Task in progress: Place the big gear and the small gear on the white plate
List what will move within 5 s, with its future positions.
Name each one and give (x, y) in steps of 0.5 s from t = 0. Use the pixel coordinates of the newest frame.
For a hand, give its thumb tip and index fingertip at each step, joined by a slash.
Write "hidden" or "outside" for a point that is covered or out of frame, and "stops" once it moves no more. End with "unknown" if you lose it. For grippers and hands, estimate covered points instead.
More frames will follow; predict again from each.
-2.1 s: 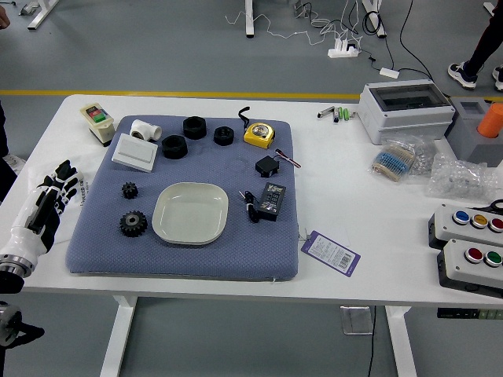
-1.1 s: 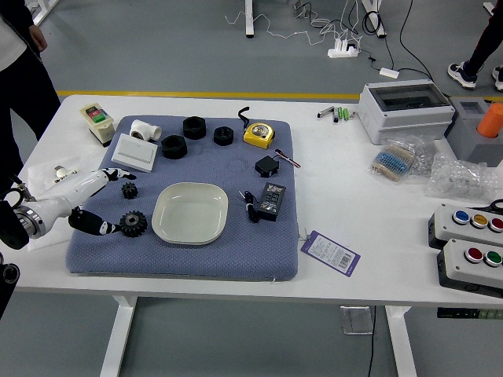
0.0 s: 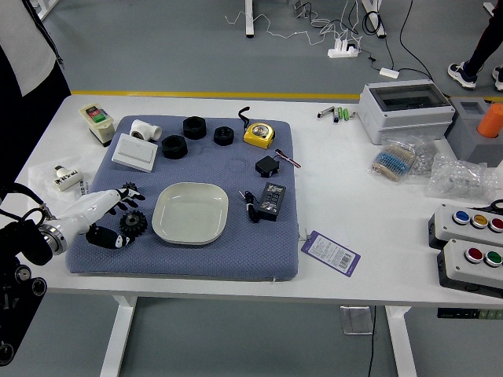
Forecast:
big black gear: (134, 224) (134, 223) (132, 219) (144, 198) (175, 200) (198, 214) (202, 219) stops
white and black robot hand: (132, 240)/(145, 199) (131, 238)/(145, 204) (129, 234)/(142, 205) (143, 215)/(155, 185) (173, 217)/(187, 187) (198, 230)/(208, 199) (202, 228)/(204, 190) (182, 199)/(177, 150) (154, 194)/(158, 149) (143, 198)/(147, 157) (134, 194)/(141, 165)

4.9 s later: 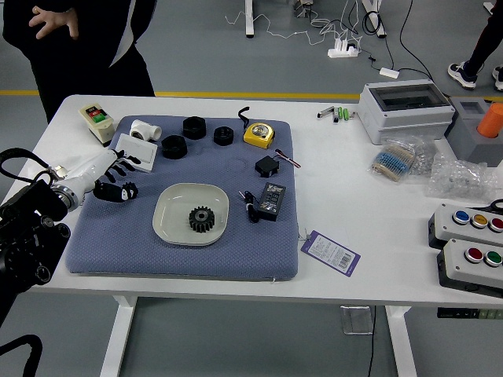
small black gear: (130, 190) (130, 190) (130, 190) (130, 190) (148, 181) (166, 179) (176, 196) (180, 210) stops
white and black robot hand: (134, 193)/(141, 163) (133, 197)/(143, 177) (132, 201)/(141, 184) (134, 200)/(142, 191) (152, 192)/(161, 182) (169, 190)/(179, 180) (180, 208)/(191, 191) (189, 221)/(197, 190) (195, 215)/(198, 169) (172, 183)/(160, 137) (106, 170)/(96, 151)

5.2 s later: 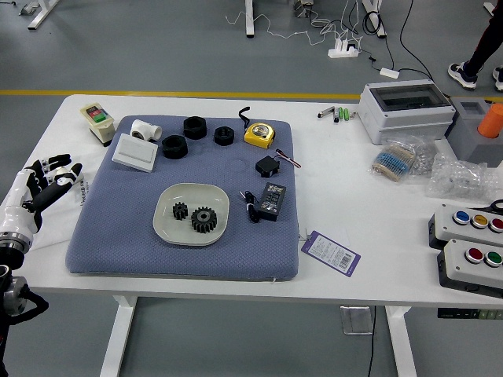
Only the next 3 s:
white and black robot hand: (80, 165)/(70, 156) (62, 169)/(70, 155) (57, 154)/(80, 149) (54, 144)/(85, 145) stops

